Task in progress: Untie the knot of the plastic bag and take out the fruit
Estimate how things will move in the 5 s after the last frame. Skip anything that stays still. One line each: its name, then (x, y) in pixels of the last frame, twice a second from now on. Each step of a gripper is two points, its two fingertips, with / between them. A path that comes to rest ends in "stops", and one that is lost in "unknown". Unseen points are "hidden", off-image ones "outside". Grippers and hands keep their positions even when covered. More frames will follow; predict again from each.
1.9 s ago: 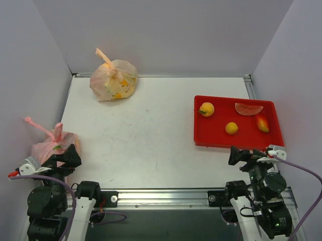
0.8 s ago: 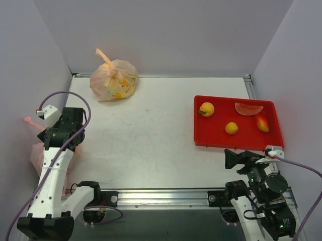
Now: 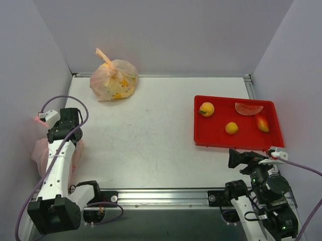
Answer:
pink plastic bag: (57, 155) (107, 132) (152, 131) (149, 140) (149, 143) (151, 143) (151, 144) (150, 144) (149, 138) (143, 138) (138, 140)
robot's left gripper: (63, 144)/(63, 144) (101, 120)/(101, 120) (145, 130)/(145, 130) (142, 150)/(156, 152) (138, 153)/(153, 157) (130, 136)/(147, 139) (135, 132)/(152, 134) (146, 131)/(153, 132) (135, 120)/(135, 120) (125, 121)/(125, 121) (129, 123)/(129, 123)
robot's right gripper: (230, 149)/(249, 151) (228, 149)/(247, 149) (210, 145)/(226, 145) (188, 145)/(203, 146) (163, 136)/(179, 138) (161, 143)/(167, 144) (162, 141)/(162, 141) (162, 139)/(162, 139) (169, 129)/(169, 129) (160, 131)/(171, 130) (139, 149)/(148, 144)

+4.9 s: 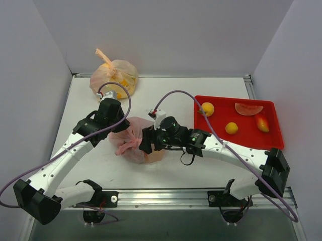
pink plastic bag: (138, 140) (137, 140) (138, 133) (137, 125) (135, 126) (136, 127) (133, 132) (132, 134) (133, 134) (136, 134) (138, 135)
robot's left gripper: (128, 123)/(128, 123) (129, 124)/(129, 124) (115, 117)/(115, 117) (98, 112)/(98, 112) (104, 114)/(120, 109) (113, 127)/(131, 123) (114, 131)/(130, 124) (119, 136)/(131, 130) (122, 131)/(122, 131) (102, 127)/(102, 127) (97, 128)/(111, 124)
robot's right gripper: (140, 147)/(149, 142) (138, 148)/(145, 145) (158, 138)/(158, 138) (179, 135)/(179, 135) (162, 124)/(176, 118) (152, 122)/(161, 116) (150, 138)/(150, 138) (146, 141)/(146, 141) (153, 142)/(153, 142) (170, 139)/(170, 139) (153, 127)/(169, 117)

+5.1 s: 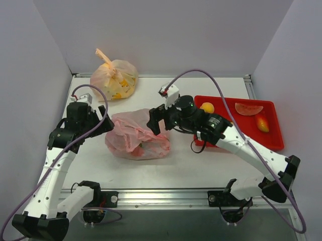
pink plastic bag: (138, 135) (139, 135) (143, 136) (142, 138) (142, 138) (146, 137) (144, 135) (144, 135) (143, 138) (145, 138) (143, 134)
toy pineapple: hidden hidden hidden hidden hidden hidden hidden hidden (136, 145) (141, 145) (146, 138)
robot's left gripper: (97, 130)/(113, 124) (109, 139)/(126, 134) (116, 142)/(133, 138) (117, 138)/(134, 131) (120, 137)/(136, 129) (116, 140)/(116, 140) (109, 141)/(109, 141) (117, 138)/(117, 138) (118, 145)/(118, 145) (122, 157)/(122, 157) (134, 136)/(134, 136)
robot's right gripper: (147, 125)/(163, 115) (140, 135)/(154, 126) (157, 124)/(157, 124) (147, 131)/(147, 131) (148, 132)/(148, 132) (168, 122)/(168, 122) (176, 116)/(179, 117) (161, 108)/(176, 105) (145, 150)/(152, 145) (151, 161)/(153, 159) (159, 140)/(161, 140)

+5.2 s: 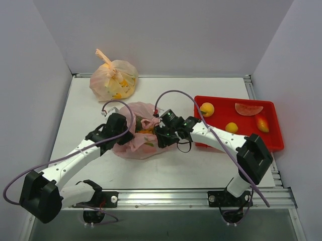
pink plastic bag: (142, 132) (143, 134) (146, 136) (148, 137) (147, 137) stops
toy pineapple: (147, 135) (148, 140) (149, 141) (148, 141) (148, 142) (148, 142) (148, 144) (147, 147) (145, 148) (144, 148) (145, 145)
green melon: (142, 123) (144, 124) hidden hidden hidden hidden hidden (147, 132) hidden hidden hidden
robot's left gripper: (133, 136)/(133, 136) (127, 150)/(127, 150) (126, 156)/(126, 156) stops
robot's right gripper: (159, 146)/(163, 144) (158, 158)/(165, 155) (146, 132)/(152, 129) (177, 127)/(186, 127) (162, 145)/(168, 142) (167, 163)/(172, 160) (157, 143)/(164, 138) (166, 165)/(173, 160) (157, 154)/(163, 142) (157, 158)/(161, 145) (161, 154)/(161, 153)

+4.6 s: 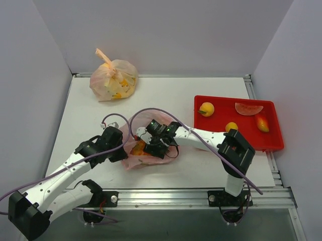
toy pineapple: (144, 148) (145, 144) (145, 135) (160, 110) (196, 98) (236, 104) (227, 116) stops
yellow banana bunch: hidden hidden hidden (162, 129) (161, 131) (160, 135) (160, 135) (160, 135) (158, 136) stops
green melon: hidden hidden (143, 129) (144, 129) (144, 129) (144, 131) (144, 131) (144, 132) (144, 135) stops
robot's left gripper: (127, 156)/(127, 156) (124, 155)/(124, 155) (121, 147)/(121, 147) (117, 146)/(117, 146) (118, 146)/(118, 146) (119, 147)/(119, 147) (120, 148)/(120, 148) (119, 150)/(119, 150) (121, 153)/(121, 153) (122, 156)/(122, 156) (124, 157)/(124, 157)
robot's right gripper: (157, 156)/(160, 147) (161, 154)/(161, 154) (159, 147)/(159, 146) (154, 127)/(154, 127) (207, 108)/(208, 108) (225, 118)/(225, 118) (212, 107)/(223, 119) (149, 131)/(163, 125) (163, 147)/(177, 147) (150, 146)/(163, 140) (146, 138)/(158, 136)

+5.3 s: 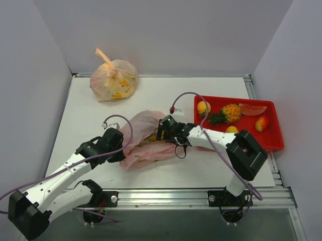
pink plastic bag: (148, 140) (148, 140) (148, 139) (147, 136) (147, 131) (143, 127) (142, 130) (139, 132) (135, 137) (136, 139) (137, 141)
yellow banana bunch: (156, 136) (157, 135) (157, 134) (157, 129) (157, 122) (152, 120) (154, 126) (155, 133) (152, 139) (160, 130) (209, 94)
green melon: (144, 137) (144, 137) (144, 137) (146, 134) (148, 128) (146, 125) (146, 128) (144, 132) (135, 137) hidden (139, 142)
robot's left gripper: (124, 157)/(124, 157) (124, 157)/(124, 157) (124, 157)/(124, 157) (122, 155)/(122, 155) (121, 146)/(121, 146) (118, 143)/(118, 143) (111, 126)/(111, 126) (102, 128)/(102, 128) (98, 131)/(98, 131) (101, 131)/(101, 131) (105, 136)/(105, 136)
robot's right gripper: (158, 138)/(171, 140) (157, 131)/(169, 134) (158, 131)/(168, 135) (160, 130)/(166, 132) (156, 124)/(161, 127) (142, 126)/(147, 130) (152, 138)/(158, 139) (164, 137)/(170, 138) (161, 147)/(167, 146) (154, 140)/(158, 137) (209, 106)/(215, 109)

